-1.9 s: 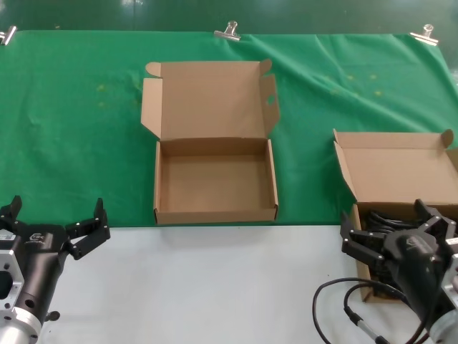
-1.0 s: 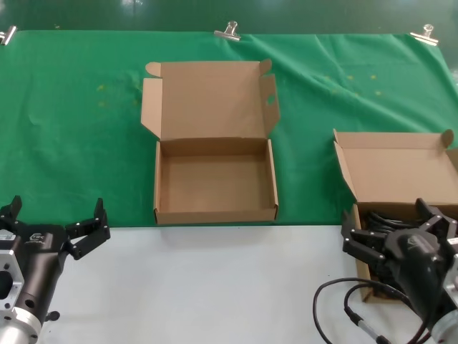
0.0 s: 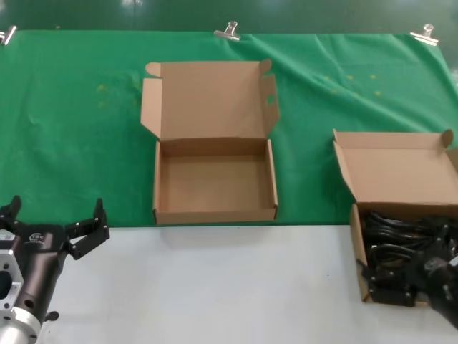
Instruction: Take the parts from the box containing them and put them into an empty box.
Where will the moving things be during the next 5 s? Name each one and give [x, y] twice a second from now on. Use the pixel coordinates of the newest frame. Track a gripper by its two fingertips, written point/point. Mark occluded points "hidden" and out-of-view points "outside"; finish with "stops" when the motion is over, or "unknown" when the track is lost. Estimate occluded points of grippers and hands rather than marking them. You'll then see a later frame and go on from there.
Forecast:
bundled black power cord: [417, 257] [417, 257] [417, 257] [417, 257] [417, 257] [417, 257] [417, 257] [417, 257] [418, 253] [419, 248] [409, 239]
robot's right gripper: [362, 258]/[423, 214] [389, 271]/[429, 207] [418, 301]/[430, 227] [437, 288]/[440, 216] [440, 285]/[432, 215] [435, 277]/[427, 210] [432, 275]/[424, 211] [424, 269]/[418, 218] [417, 266]/[414, 236] [420, 253]/[419, 242] [422, 242]/[421, 233]

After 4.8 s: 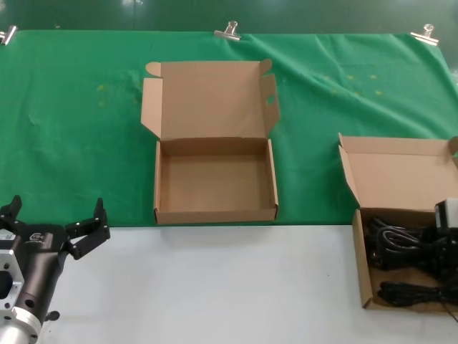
bundled black power cord: [421, 244] [390, 231] [358, 219] [328, 207] [308, 199] [304, 198] [300, 199] [284, 194] [254, 181] [246, 181] [237, 181]
robot's right gripper: [423, 248]/[422, 239] [416, 232]/[415, 224] [379, 219]/[377, 211] [323, 204]/[321, 196] [305, 199]/[304, 191] [305, 199]/[304, 191] [307, 198]/[305, 190] [284, 195]/[282, 188] [256, 180]/[253, 173] [237, 169]/[234, 163] [232, 175]/[229, 169]

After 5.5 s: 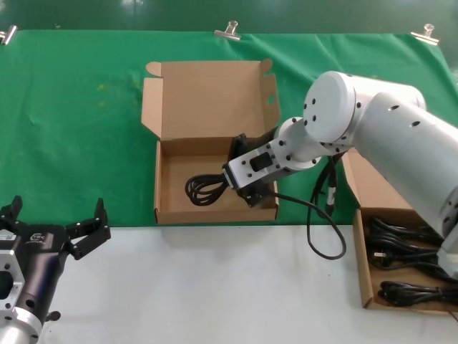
bundled black power cord: [229, 181] [225, 179] [221, 178] [217, 184] [213, 188] stops
robot's right gripper: [230, 179]/[226, 172] [223, 176]/[220, 169] [224, 174]/[220, 167] [228, 176]/[219, 157] [243, 184]/[228, 148] [258, 196]/[238, 142] [210, 231]/[202, 167] [173, 244]/[190, 180] [185, 233]/[226, 180] [244, 220]/[302, 186] [332, 217]/[402, 204]

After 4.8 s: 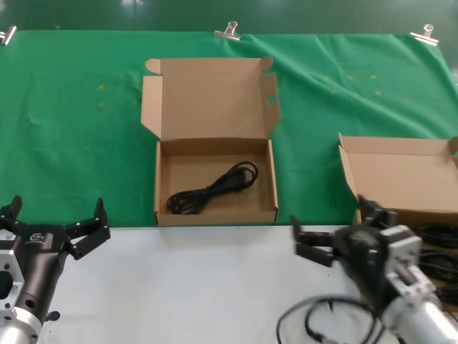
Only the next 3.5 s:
robot's right gripper: [297, 217]/[362, 196] [343, 217]/[414, 206] stops

